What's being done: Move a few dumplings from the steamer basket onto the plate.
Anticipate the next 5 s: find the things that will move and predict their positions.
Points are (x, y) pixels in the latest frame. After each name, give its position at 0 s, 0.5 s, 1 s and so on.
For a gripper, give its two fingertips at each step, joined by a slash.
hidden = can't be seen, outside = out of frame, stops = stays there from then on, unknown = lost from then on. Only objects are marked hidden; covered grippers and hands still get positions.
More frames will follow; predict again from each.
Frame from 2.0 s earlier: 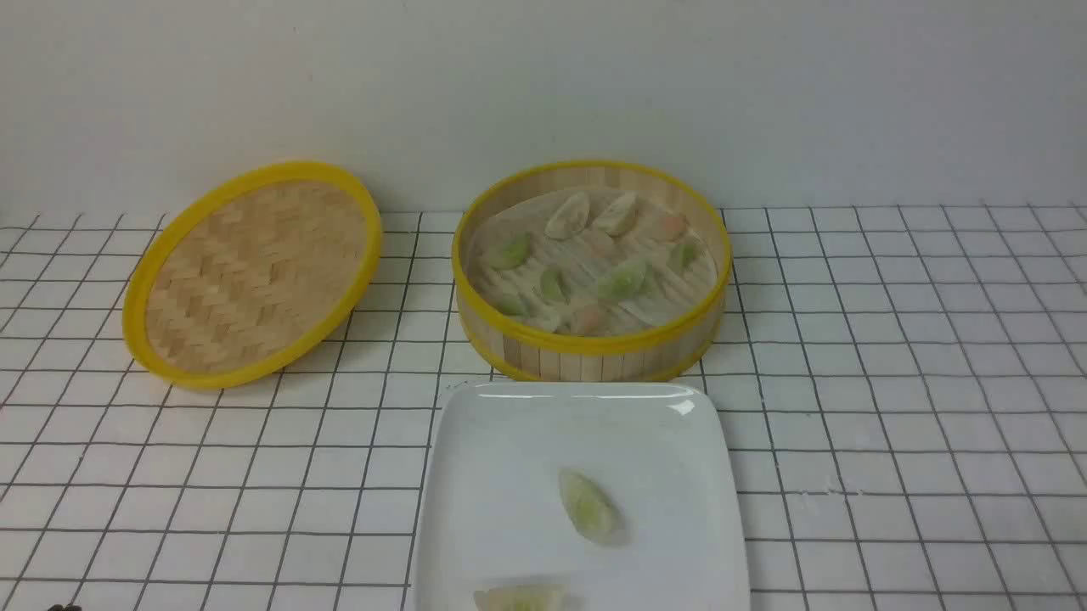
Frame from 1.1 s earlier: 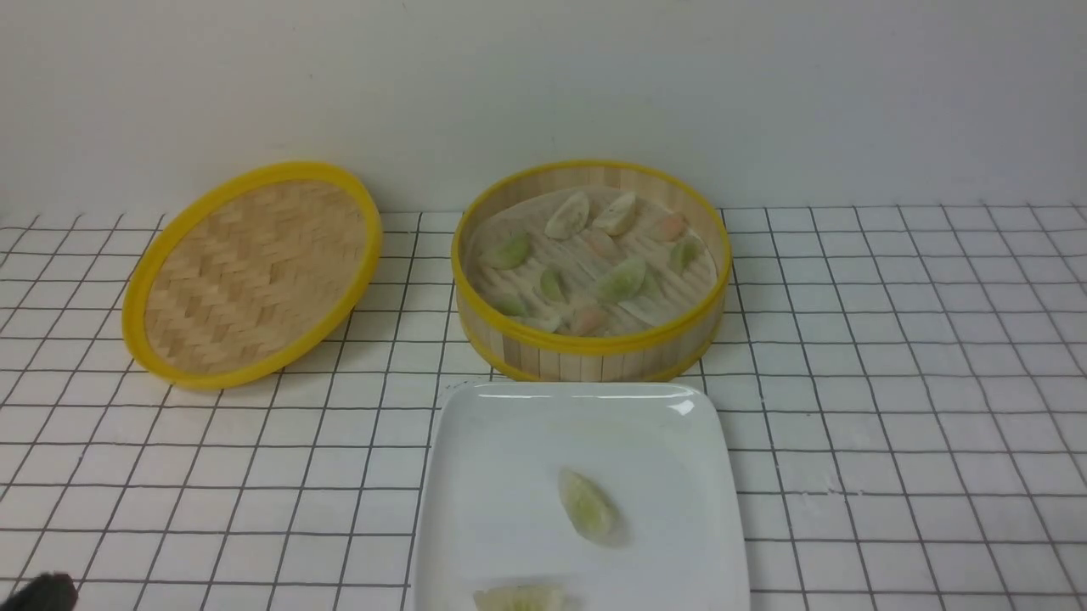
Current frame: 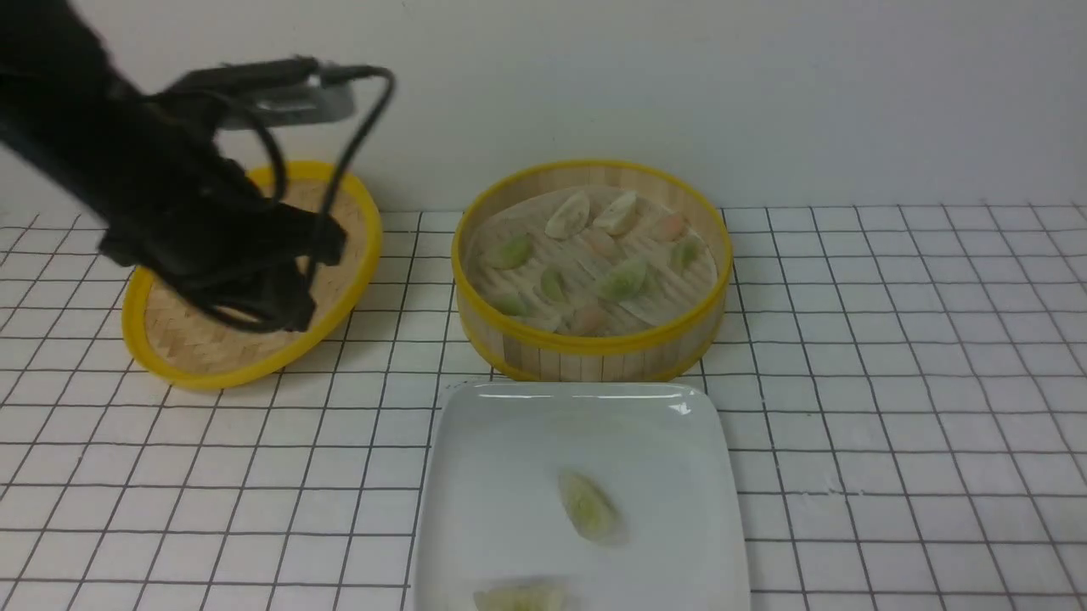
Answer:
pale green dumpling: (511, 307) (511, 307) (511, 307) (511, 307) (517, 308) (521, 312) (521, 314) (521, 314) (519, 311) (529, 252) (493, 290)
robot's left gripper: (298, 313)/(298, 313) (484, 229)/(484, 229) (490, 274)/(518, 282) (484, 278)/(526, 301) (500, 301)/(534, 318) (536, 241)/(537, 241) (517, 257)/(530, 263) (492, 297)/(545, 322) (503, 304)/(536, 316) (525, 270)/(558, 282) (517, 189)/(558, 200)

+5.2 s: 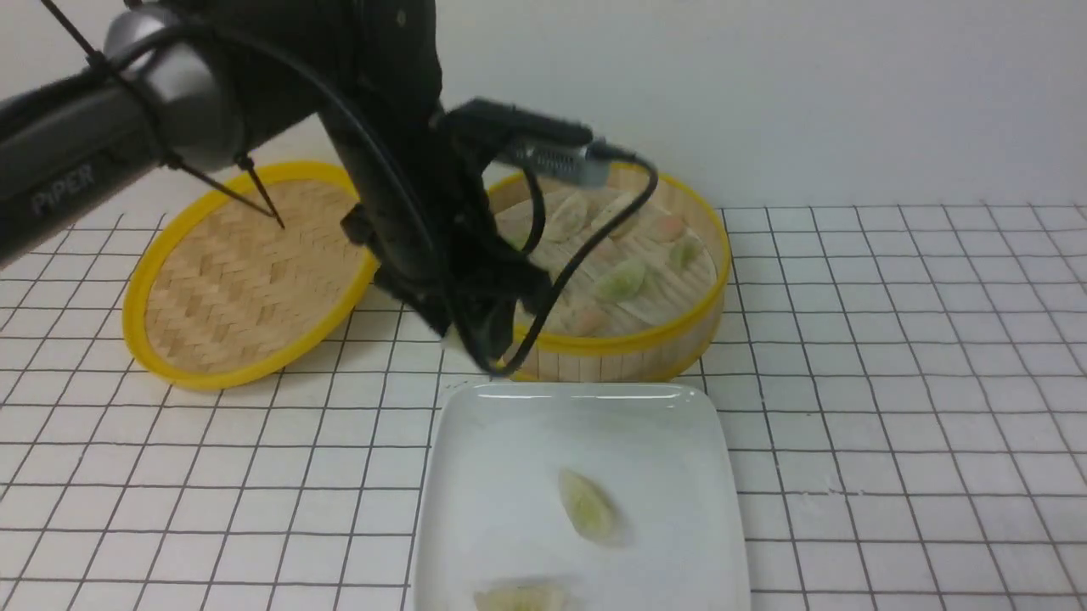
pale green dumpling: (465, 334) (484, 462) (523, 484) stops
pale green dumpling: (552, 285) hidden (552, 285) (552, 285) hidden hidden (577, 434) (590, 444) stops
robot's left gripper: (457, 326)/(496, 343) (478, 439)/(520, 458) (506, 227)/(568, 237) (531, 274)/(584, 284) (544, 268)/(556, 271) (539, 210)/(555, 214) (601, 415)/(626, 433) (583, 378)/(599, 388) (531, 287)/(531, 287) (282, 150)/(282, 150) outside

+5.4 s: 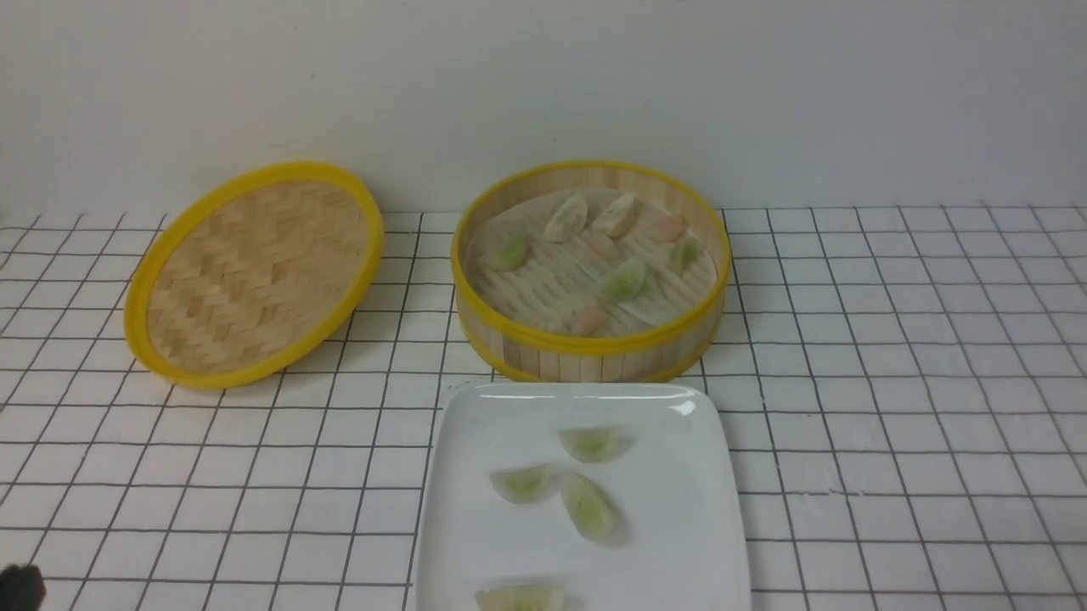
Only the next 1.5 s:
robot's left gripper: (28, 577)/(28, 577) outside stops

